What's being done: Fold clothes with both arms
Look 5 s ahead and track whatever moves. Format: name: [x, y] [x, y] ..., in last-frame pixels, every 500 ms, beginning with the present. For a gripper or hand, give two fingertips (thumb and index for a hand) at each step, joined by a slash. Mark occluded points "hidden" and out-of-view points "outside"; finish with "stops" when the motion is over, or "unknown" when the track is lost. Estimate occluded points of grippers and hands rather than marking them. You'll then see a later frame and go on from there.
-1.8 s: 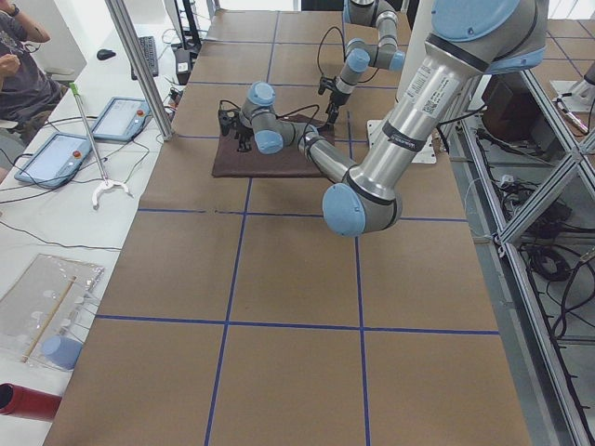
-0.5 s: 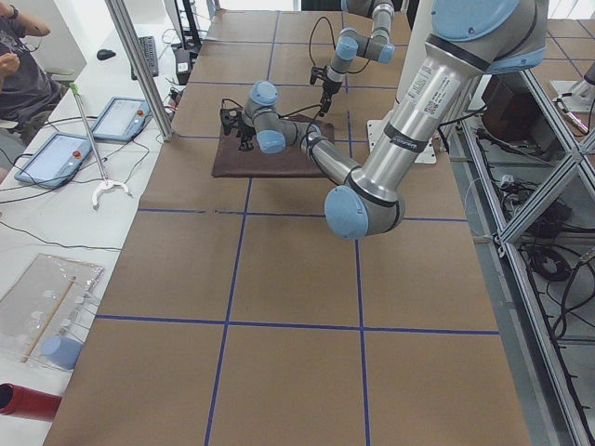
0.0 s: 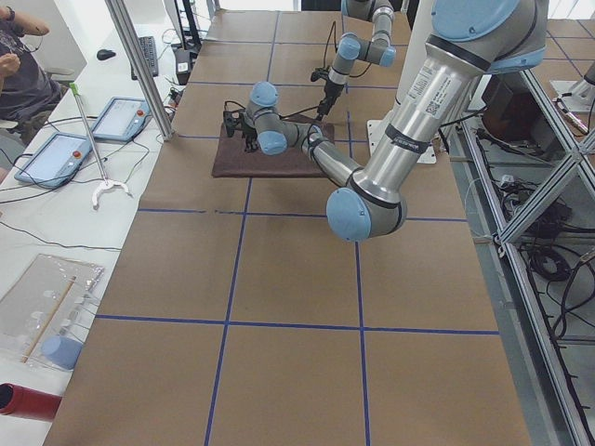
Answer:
human hand on the left: [14, 55]/[20, 60] [14, 54]/[20, 60] [14, 54]/[20, 59] [14, 53]/[20, 59] outside outside outside outside outside outside [29, 145]/[30, 151]
robot's left gripper: [246, 151]/[244, 138] [251, 158]/[248, 144] [252, 160]/[248, 144] [250, 162]/[246, 146] [251, 165]/[246, 149] [251, 166]/[247, 150] [258, 161]/[251, 142] [294, 147]/[287, 128] [320, 157]/[315, 141] [339, 173]/[330, 155] [345, 177]/[338, 163]
robot's right gripper: [319, 121]/[326, 115] [324, 125]/[330, 119] [327, 126]/[333, 121] [328, 128]/[334, 122] [328, 129]/[333, 124] [328, 128]/[330, 125] [329, 123]/[329, 123] [330, 121]/[331, 120] stops

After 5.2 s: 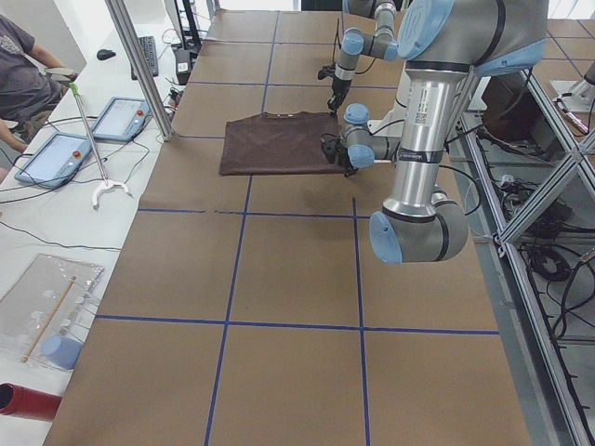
dark brown shirt: [282, 144] [283, 144] [284, 143] [292, 141] [294, 140] [288, 140] [282, 141] [277, 142] [271, 143] stops
robot's left gripper: [346, 176]/[340, 164] [345, 171]/[344, 169] [347, 159]/[346, 159] [358, 148]/[358, 147] [326, 141]/[326, 140] [289, 144]/[289, 144] [271, 150]/[271, 150] [230, 164]/[229, 158] [236, 172]/[236, 152] [222, 208]/[232, 187] [208, 258]/[222, 233]
robot's right gripper: [333, 117]/[333, 117] [333, 117]/[333, 117] [336, 116]/[336, 116] [352, 106]/[353, 106] [322, 99]/[323, 99] [292, 100]/[292, 100] [276, 107]/[277, 107] [244, 113]/[251, 111] [241, 98]/[253, 93] [250, 64]/[255, 57] [260, 39]/[261, 31]

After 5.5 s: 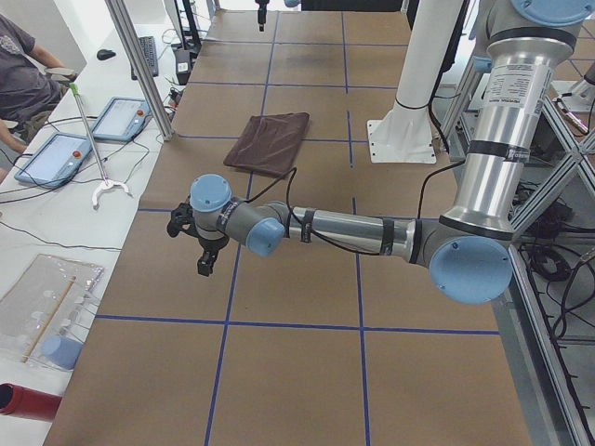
robot's left gripper: [209, 271]/[222, 244] [206, 280]/[219, 252] [205, 283]/[220, 255] [236, 298]/[249, 268] [240, 301]/[253, 271] [240, 301]/[253, 270] [239, 300]/[252, 270] [237, 296]/[250, 266] [235, 300]/[249, 270] [246, 319]/[258, 287] [272, 318]/[282, 286]
robot's right gripper: [263, 32]/[265, 25] [265, 31]/[267, 23] [273, 24]/[275, 18] [283, 23]/[284, 16] [285, 23]/[286, 17] [285, 23]/[286, 17] [286, 24]/[287, 17] [286, 24]/[287, 17] [286, 24]/[287, 17] [287, 24]/[288, 17] [286, 19]/[288, 13]

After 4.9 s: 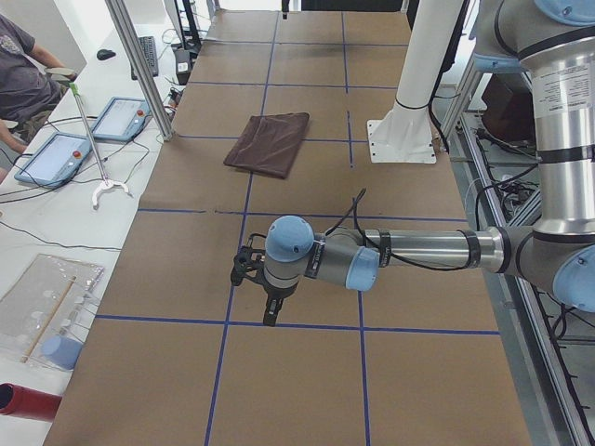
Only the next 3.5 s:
robot's left gripper: [270, 318]/[280, 286] [273, 317]/[283, 285] [271, 310]/[282, 278] [270, 309]/[280, 277] [270, 309]/[281, 277] [271, 313]/[281, 281] [258, 306]/[269, 274] [260, 323]/[268, 291]

